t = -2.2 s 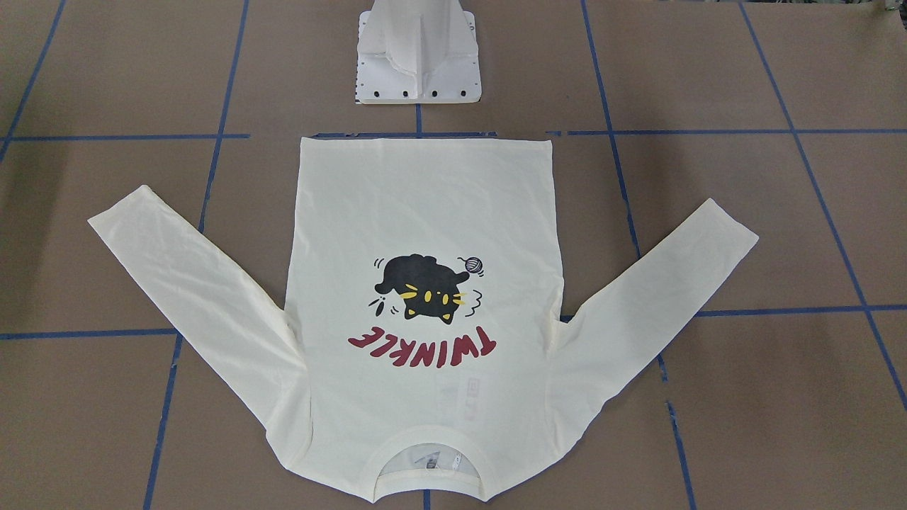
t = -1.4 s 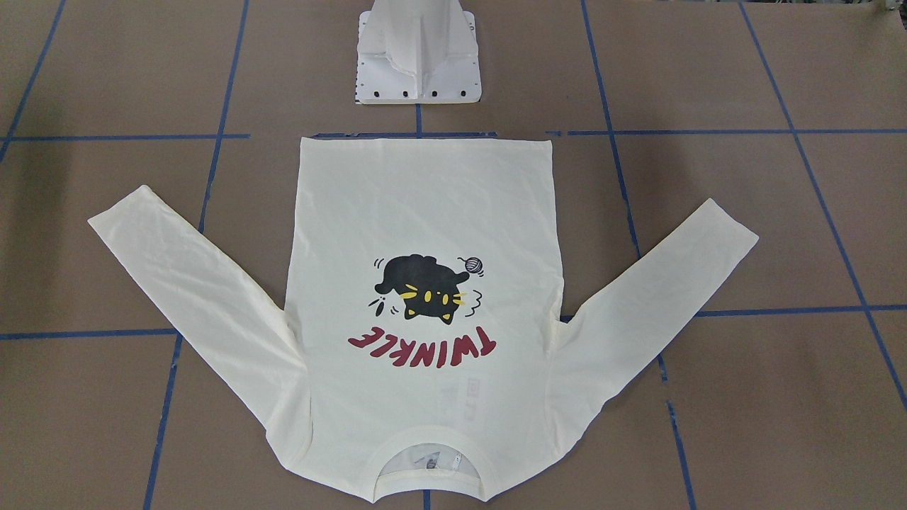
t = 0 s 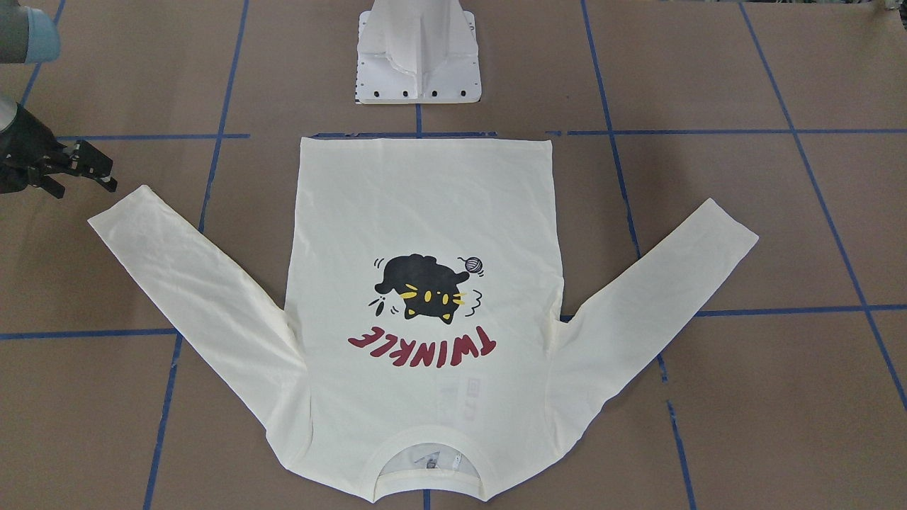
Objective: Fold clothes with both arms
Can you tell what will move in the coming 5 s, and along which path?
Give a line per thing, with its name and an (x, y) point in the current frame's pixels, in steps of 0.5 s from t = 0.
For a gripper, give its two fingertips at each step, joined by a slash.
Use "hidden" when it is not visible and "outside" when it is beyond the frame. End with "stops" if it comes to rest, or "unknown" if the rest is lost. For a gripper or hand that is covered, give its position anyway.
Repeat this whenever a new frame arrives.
white long-sleeve cat shirt: (422, 315) (422, 315) (422, 315) (422, 315) (422, 315) (422, 314) (422, 313) (429, 315) (439, 318) (454, 319) (460, 318)
robot's right gripper: (116, 190)/(68, 196) (135, 200)/(86, 202) (141, 203)/(92, 204) (139, 204)/(93, 205) (134, 206)/(104, 207) (129, 206)/(116, 206) (127, 205)/(126, 205) (157, 232)/(156, 232) (229, 305)/(228, 305) (352, 357)/(351, 357) (491, 353)/(490, 354)

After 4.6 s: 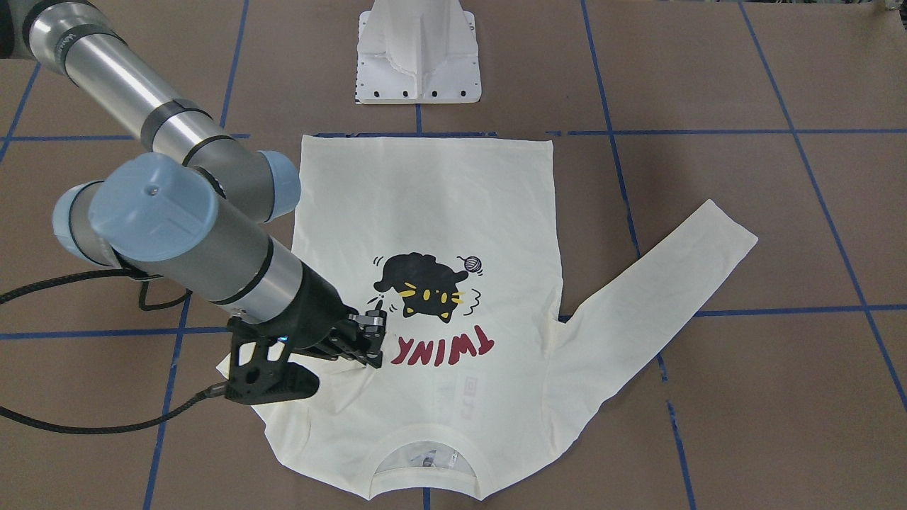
robot's left gripper: outside outside outside outside outside outside/(857, 249) (824, 233)/(779, 236) (772, 218)/(733, 227) (760, 215)/(722, 227) (749, 214)/(712, 226) (747, 217)/(714, 229)
robot's right gripper: (377, 361)/(376, 361) (500, 350)/(499, 350) (533, 330)/(532, 331) (573, 303)/(551, 311) (584, 293)/(531, 310) (515, 298)/(457, 307) (369, 293)/(310, 301) (224, 280)/(163, 292) (173, 271)/(112, 284) (163, 267)/(102, 281) (164, 263)/(103, 277)

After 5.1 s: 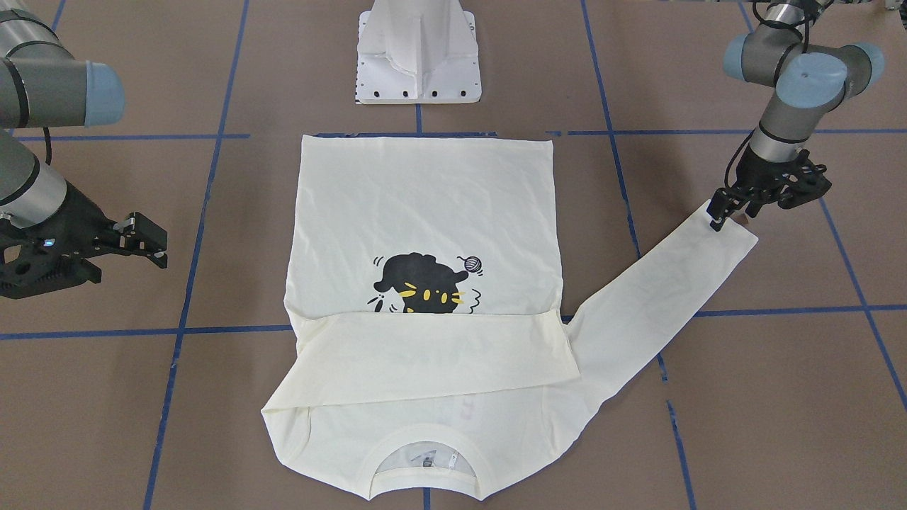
white long-sleeve cat shirt: (461, 317) (461, 317) (461, 317) (461, 317) (452, 319) (443, 320) (437, 319) (431, 318) stops
robot's left gripper: (746, 218)/(714, 229) (738, 221)/(717, 229) (730, 225)/(721, 228) (719, 225)/(718, 225) (687, 251)/(686, 251) (626, 282)/(624, 282) (501, 299)/(499, 299) (405, 321)/(403, 321) (345, 327)/(343, 327) (328, 323)/(322, 323) (341, 318)/(291, 318)
robot's right gripper: (164, 262)/(103, 276) (164, 261)/(103, 275) (164, 261)/(103, 275) (158, 255)/(98, 269) (127, 244)/(67, 253) (93, 237)/(33, 243) (79, 236)/(19, 241) stops

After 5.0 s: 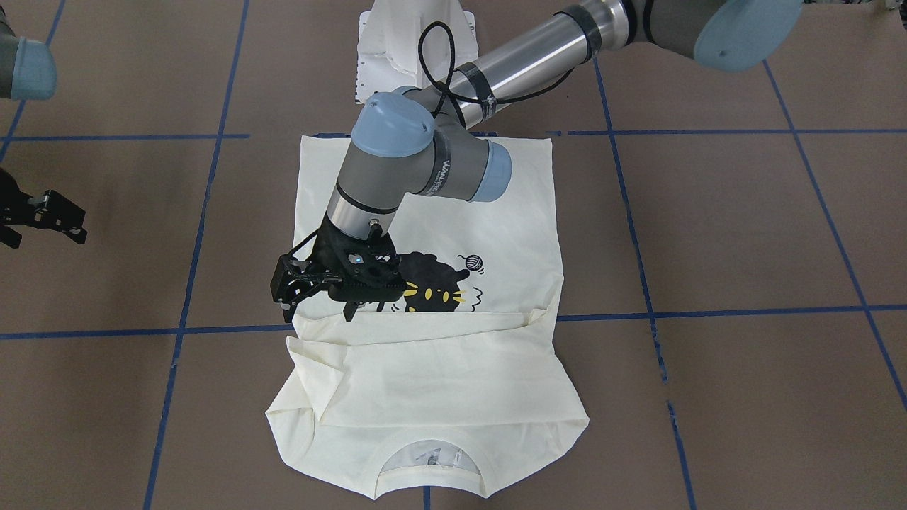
robot's left gripper: (341, 318)/(291, 319) (363, 323)/(305, 323) (374, 341)/(318, 342) (411, 350)/(353, 349) (549, 315)/(490, 306) (650, 277)/(586, 264) (662, 272)/(597, 258) (662, 272)/(597, 258) (660, 272)/(595, 258) (656, 272)/(591, 258) (651, 272)/(587, 257)
robot's right gripper: (82, 239)/(21, 243) (90, 240)/(29, 245) (99, 237)/(37, 244) (172, 251)/(108, 264) (260, 297)/(196, 310) (319, 337)/(258, 351) (347, 353)/(291, 368) (351, 359)/(296, 373) (342, 368)/(286, 381) (333, 372)/(277, 385) (287, 395)/(227, 411)

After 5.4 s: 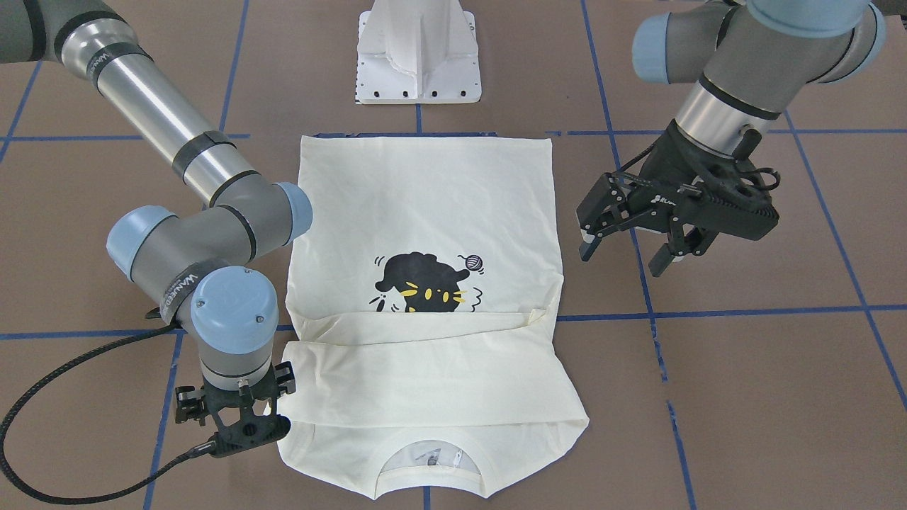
robot's left gripper: (650, 270)/(586, 255) (672, 247)/(613, 235) (702, 219)/(649, 212) (674, 201)/(624, 199) (667, 201)/(617, 199) (663, 200)/(614, 199) (663, 200)/(613, 199) (666, 202)/(615, 201) (665, 203)/(615, 201) (655, 201)/(605, 200) (592, 171)/(548, 175)
robot's right gripper: (272, 398)/(209, 416) (277, 324)/(218, 339) (270, 211)/(217, 216) (327, 141)/(282, 139) (333, 137)/(291, 133) (321, 141)/(280, 136) (321, 142)/(286, 138) (316, 143)/(293, 141) (310, 144)/(300, 143) (308, 142)/(307, 142) (311, 134)/(310, 134)

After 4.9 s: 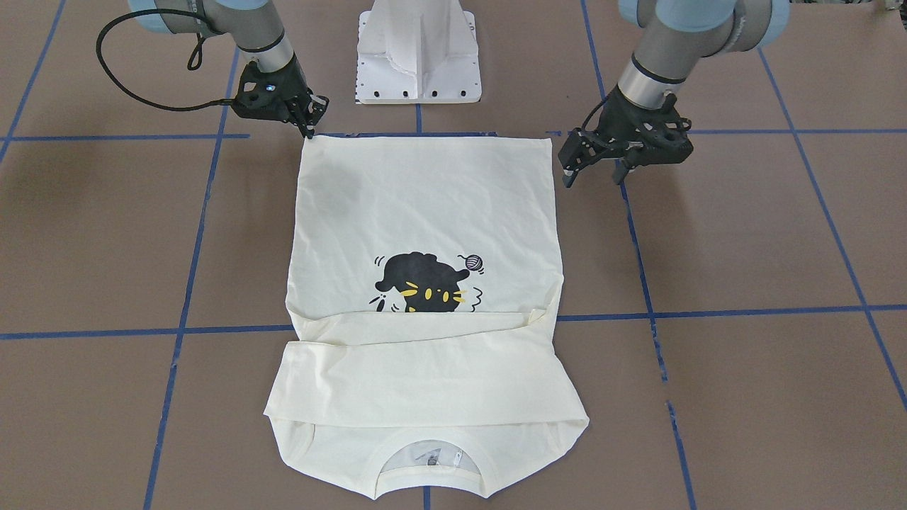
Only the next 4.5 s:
robot's left gripper: (613, 183)/(567, 185) (560, 149)/(520, 155) (554, 146)/(517, 155) (559, 144)/(525, 154) (558, 146)/(529, 154) (550, 149)/(536, 153) (545, 149)/(538, 151) (541, 147)/(540, 147) (539, 131)/(538, 131) (527, 83)/(525, 83)
robot's right gripper: (310, 137)/(309, 137) (313, 130)/(312, 130) (314, 129)/(313, 129) (314, 130)/(313, 130) (314, 130)/(313, 130) (314, 130)/(313, 130) (314, 130)/(313, 130) (313, 130)/(312, 130) (311, 115)/(310, 115) (296, 69)/(295, 69)

